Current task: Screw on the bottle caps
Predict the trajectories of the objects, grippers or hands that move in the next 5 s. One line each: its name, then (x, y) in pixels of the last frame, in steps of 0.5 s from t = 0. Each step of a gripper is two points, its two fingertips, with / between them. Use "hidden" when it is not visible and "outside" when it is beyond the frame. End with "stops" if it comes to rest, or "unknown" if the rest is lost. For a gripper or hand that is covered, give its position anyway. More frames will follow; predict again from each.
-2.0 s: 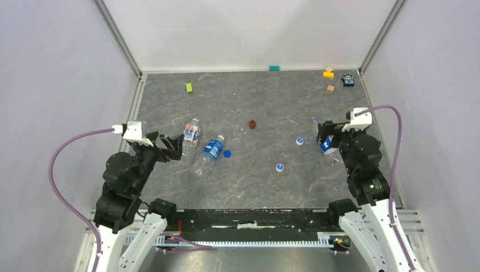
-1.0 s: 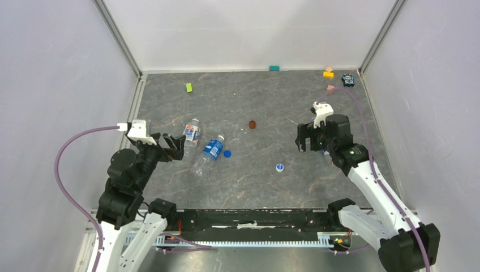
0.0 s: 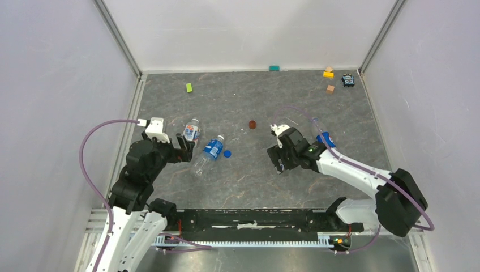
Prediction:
clear bottle with blue label: (209, 155) (209, 155) (209, 155) (209, 155) (210, 155) (210, 156) (210, 154) (209, 146) (208, 139) (204, 141) (204, 141)
robot's left gripper: (172, 140)/(193, 141) (174, 141)/(195, 142) (187, 143)/(206, 143) (201, 148)/(220, 150) (205, 147)/(222, 151) (205, 149)/(221, 153) (208, 148)/(221, 151) (205, 130)/(218, 134) (203, 134)/(216, 141) stops
robot's right gripper: (277, 167)/(294, 158) (274, 169)/(289, 159) (274, 169)/(289, 160) (274, 168)/(289, 159) (274, 168)/(289, 159) (274, 168)/(290, 159) (274, 168)/(289, 159) (273, 164)/(288, 155) (276, 166)/(288, 158) (278, 169)/(288, 163) (276, 169)/(284, 163)

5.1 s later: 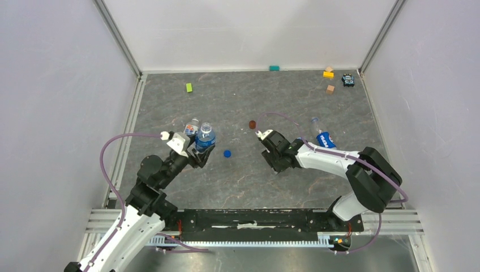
clear bottle with blue label: (204, 141) (205, 143) (215, 149) (223, 153) (229, 158) (229, 160) (226, 162) stops
white and blue bottle cap: hidden hidden hidden (262, 146) (256, 146) (246, 157) (244, 155) (243, 157) (241, 159) stops
robot's left gripper: (202, 135)/(214, 144) (204, 136)/(215, 145) (215, 141)/(224, 154) (227, 145)/(232, 160) (231, 152)/(234, 167) (229, 154)/(232, 169) (228, 156)/(231, 171) (228, 156)/(231, 171) (228, 156)/(231, 172) stops
robot's right gripper: (276, 169)/(284, 163) (278, 169)/(283, 165) (275, 163)/(279, 158) (264, 150)/(267, 144) (255, 150)/(257, 142) (245, 162)/(246, 155) (244, 158)/(245, 150) (243, 160)/(244, 153) (242, 163)/(243, 155) stops

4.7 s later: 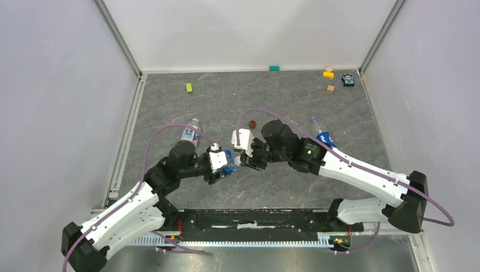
robot's right gripper: (241, 163)/(242, 156) (240, 163)/(241, 156) (239, 161)/(242, 155) (238, 158)/(243, 155) (238, 157)/(244, 155) (237, 148)/(253, 141) (251, 150)/(264, 130) (254, 172)/(254, 145) (251, 174)/(249, 155) (249, 170)/(248, 158) (248, 166)/(248, 157)

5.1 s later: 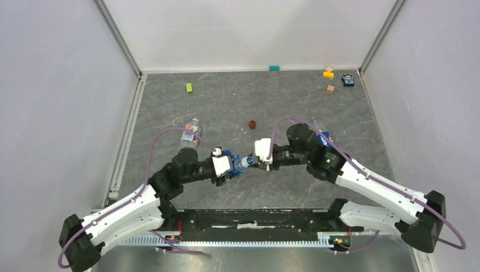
clear bottle with blue label: (233, 165) (233, 153) (237, 150) (241, 151) (245, 155) (248, 158) (248, 158) (245, 156) (236, 150) (236, 150) (241, 153)
white and blue bottle cap: (248, 161) (250, 148) (254, 146) (258, 148) (262, 152) (264, 156) (263, 156) (261, 152) (253, 146) (254, 146) (259, 151)
robot's left gripper: (235, 158)/(239, 174) (235, 146)/(241, 160) (239, 139)/(245, 154) (246, 144)/(252, 160) (251, 150)/(255, 166) (252, 150)/(255, 166) (251, 151)/(255, 167) (247, 148)/(251, 163) (236, 143)/(243, 157) (236, 140)/(243, 155) (245, 147)/(249, 163)
robot's right gripper: (248, 164)/(248, 156) (249, 148)/(254, 143) (248, 144)/(258, 135) (263, 146)/(273, 123) (262, 162)/(263, 144) (263, 163)/(263, 149) (263, 160)/(262, 151) (259, 154)/(261, 147) (252, 146)/(256, 142) (255, 142)/(265, 131) (266, 161)/(269, 139)

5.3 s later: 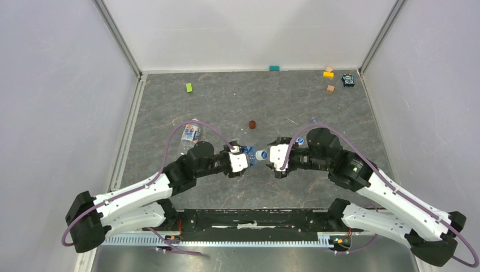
clear bottle with blue label: (245, 156) (245, 158) (246, 158) (242, 155) (233, 153) (236, 153) (244, 158) (245, 159) (246, 159) (243, 151) (243, 149)
white and blue bottle cap: (262, 155) (261, 157) (261, 158) (257, 153) (250, 152) (254, 153) (261, 157) (261, 159) (262, 158) (262, 146) (261, 144)
robot's left gripper: (247, 149)/(251, 165) (248, 151)/(251, 167) (248, 151)/(251, 167) (242, 147)/(247, 163) (234, 145)/(239, 160) (238, 145)/(243, 160) (246, 150)/(250, 166) (248, 151)/(252, 167) (249, 152)/(252, 169) (244, 142)/(250, 157) (243, 141)/(250, 156)
robot's right gripper: (266, 164)/(267, 145) (263, 162)/(262, 147) (262, 162)/(261, 154) (257, 155)/(259, 148) (249, 153)/(254, 149) (254, 152)/(265, 134) (261, 169)/(263, 147) (260, 167)/(260, 154) (260, 163)/(260, 157) (257, 153)/(257, 151) (260, 155)/(266, 136)

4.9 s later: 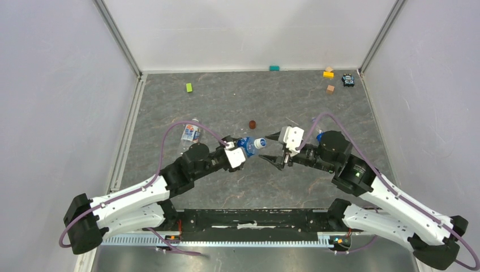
clear bottle with blue label: (243, 148) (246, 154) (246, 156) (244, 156) (244, 156) (243, 156) (243, 157) (244, 159) (245, 159) (242, 158) (237, 154)
white and blue bottle cap: (260, 143) (264, 151) (263, 154) (261, 154) (261, 155) (260, 157) (261, 159) (262, 162) (263, 162) (259, 159) (253, 155)
robot's left gripper: (243, 140)/(249, 155) (249, 146)/(253, 163) (250, 148)/(254, 164) (241, 145)/(247, 160) (233, 141)/(238, 155) (236, 143)/(241, 157) (244, 150)/(247, 166) (246, 153)/(248, 168) (246, 152)/(249, 168) (247, 154)/(249, 170) (238, 147)/(241, 162)
robot's right gripper: (259, 154)/(265, 136) (264, 163)/(266, 142) (262, 159)/(263, 149) (256, 152)/(258, 145) (249, 147)/(254, 144) (261, 144)/(271, 129) (268, 162)/(268, 145) (268, 167)/(265, 154) (265, 168)/(262, 157) (264, 167)/(262, 159) (254, 158)/(257, 152)

